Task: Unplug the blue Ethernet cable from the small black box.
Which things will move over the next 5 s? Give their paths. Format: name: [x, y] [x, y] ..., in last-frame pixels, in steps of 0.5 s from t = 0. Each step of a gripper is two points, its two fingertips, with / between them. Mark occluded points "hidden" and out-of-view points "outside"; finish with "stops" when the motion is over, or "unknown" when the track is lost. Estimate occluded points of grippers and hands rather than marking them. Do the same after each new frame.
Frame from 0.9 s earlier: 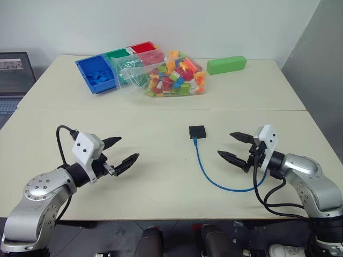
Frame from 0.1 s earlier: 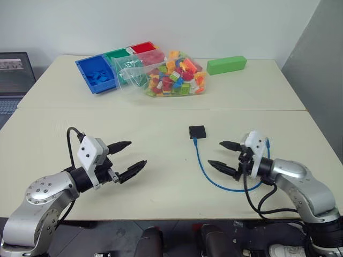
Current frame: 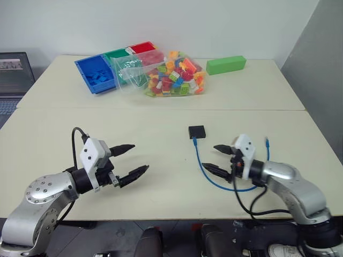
small black box: [197, 132] [197, 132] [194, 133] [175, 135] [161, 140] [156, 143] [151, 147] [151, 150] [154, 151] stops
blue Ethernet cable: [232, 170] [232, 170] [233, 171] [235, 164] [231, 159] [229, 157] [227, 155] [227, 157] [228, 158] stops
left gripper: [135, 146]/[149, 165] [139, 151]/[150, 173] [138, 153]/[149, 174] [137, 142]/[147, 155] [142, 139]/[149, 147] [146, 141]/[151, 147] [151, 144]/[153, 147] [154, 148]/[155, 152] [157, 150]/[158, 153] stops
right gripper: [213, 147]/[202, 164] [200, 142]/[187, 154] [197, 142]/[192, 146] [186, 142]/[185, 145] [177, 142]/[176, 146] [173, 144]/[173, 148] [169, 145]/[169, 150] [172, 143]/[173, 155] [173, 145]/[171, 159] [170, 148]/[169, 160] [167, 150]/[166, 161]

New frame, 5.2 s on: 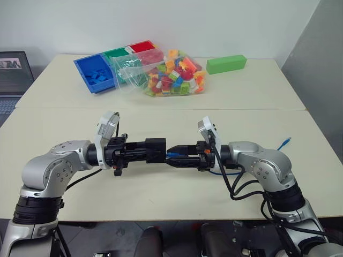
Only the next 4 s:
small black box: [155, 150] [156, 151] [154, 153] [148, 156] [138, 146] [129, 136] [121, 128] stops
blue Ethernet cable: [228, 160] [228, 160] [230, 162] [240, 162] [248, 157] [257, 152] [264, 148] stops
left gripper: [158, 150]/[159, 153] [158, 151]/[159, 154] [157, 153]/[158, 156] [151, 155]/[152, 158] [140, 144]/[144, 147] [129, 132]/[135, 137] [119, 124]/[128, 128] [114, 128]/[130, 133] [103, 134]/[122, 145]
right gripper: [166, 151]/[165, 161] [167, 153]/[166, 160] [170, 156]/[170, 160] [191, 148]/[191, 151] [184, 139]/[182, 147] [178, 130]/[173, 144] [173, 124]/[166, 141] [175, 127]/[168, 144] [192, 130]/[186, 148]

